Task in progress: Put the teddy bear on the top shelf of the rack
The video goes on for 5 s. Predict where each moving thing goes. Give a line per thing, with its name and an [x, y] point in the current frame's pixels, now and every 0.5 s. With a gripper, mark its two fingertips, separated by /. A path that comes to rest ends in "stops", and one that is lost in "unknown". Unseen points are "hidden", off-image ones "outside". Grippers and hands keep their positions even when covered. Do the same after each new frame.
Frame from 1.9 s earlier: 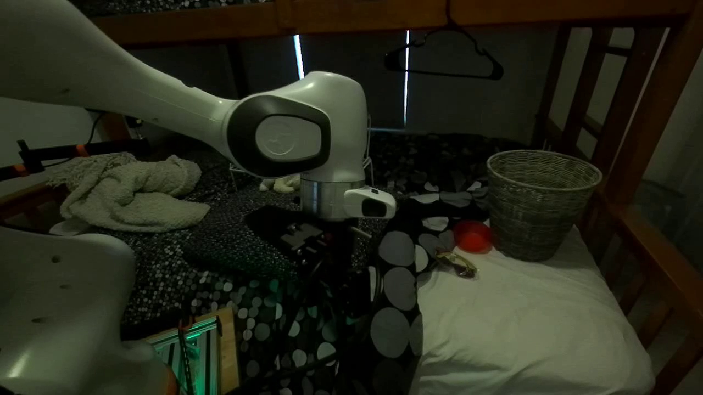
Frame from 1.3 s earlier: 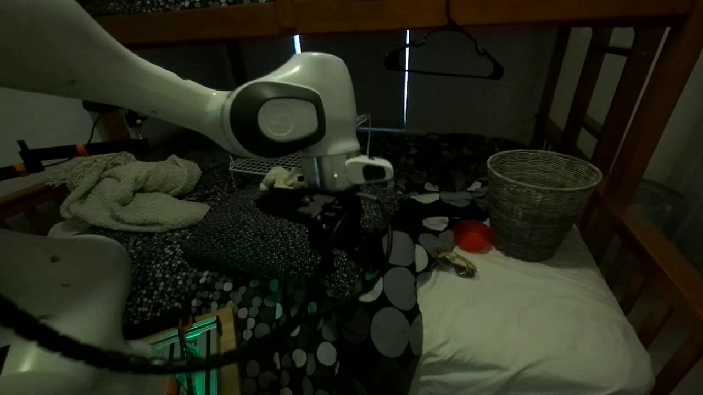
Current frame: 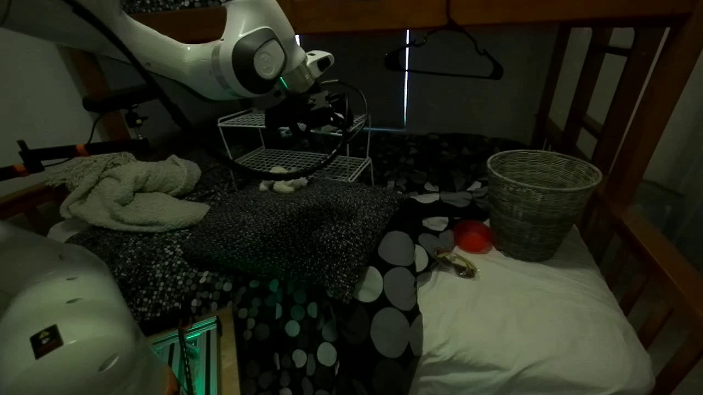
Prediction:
gripper: [348, 139]/[318, 147] [314, 114]/[286, 125] [290, 86]/[265, 100] [287, 115]/[266, 130] [289, 119]/[268, 134] [278, 123]/[255, 135] [267, 134]/[242, 143] [274, 147]/[251, 157] [279, 148]/[257, 159] [276, 155]/[255, 168] [287, 164]/[269, 180]

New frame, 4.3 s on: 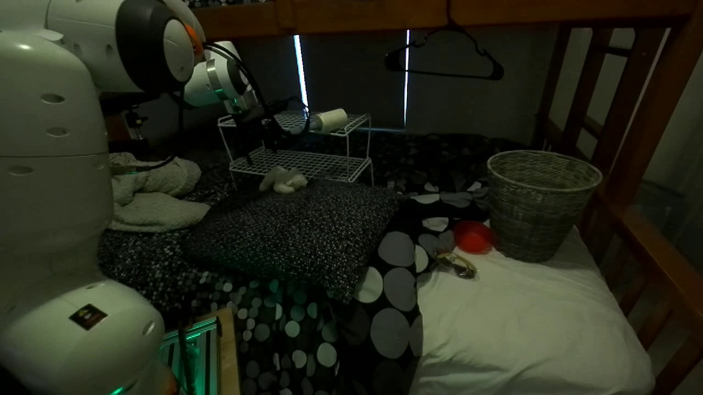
small white teddy bear: [283, 180] [283, 180] [284, 180] [286, 181] [284, 180] [276, 174] [245, 170] [248, 161] [260, 148] [269, 131] [272, 117]
gripper: [275, 152]/[254, 164] [282, 161]/[263, 176] [295, 167]/[280, 184] [297, 175]/[288, 186] [294, 179]/[292, 182] [281, 168]/[280, 170] [246, 164]/[244, 165] [255, 155]/[253, 157] [265, 143]/[262, 145] [282, 122]/[280, 124] [272, 111]/[270, 113]

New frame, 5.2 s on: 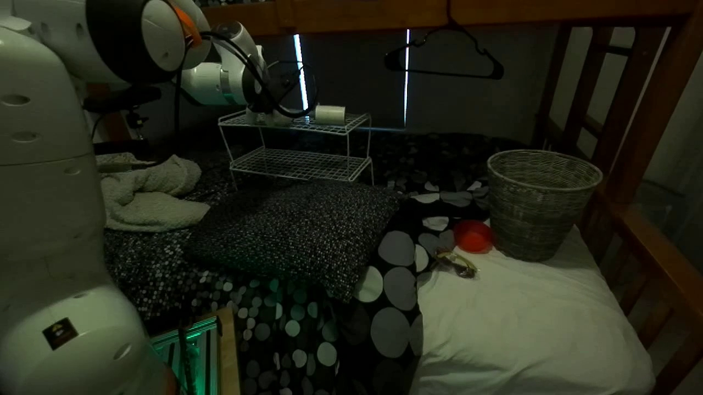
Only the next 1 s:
small white teddy bear: [269, 115] [287, 114] [289, 115]
gripper: [275, 109]/[273, 111] [294, 107]/[293, 109] [297, 111]/[289, 119]

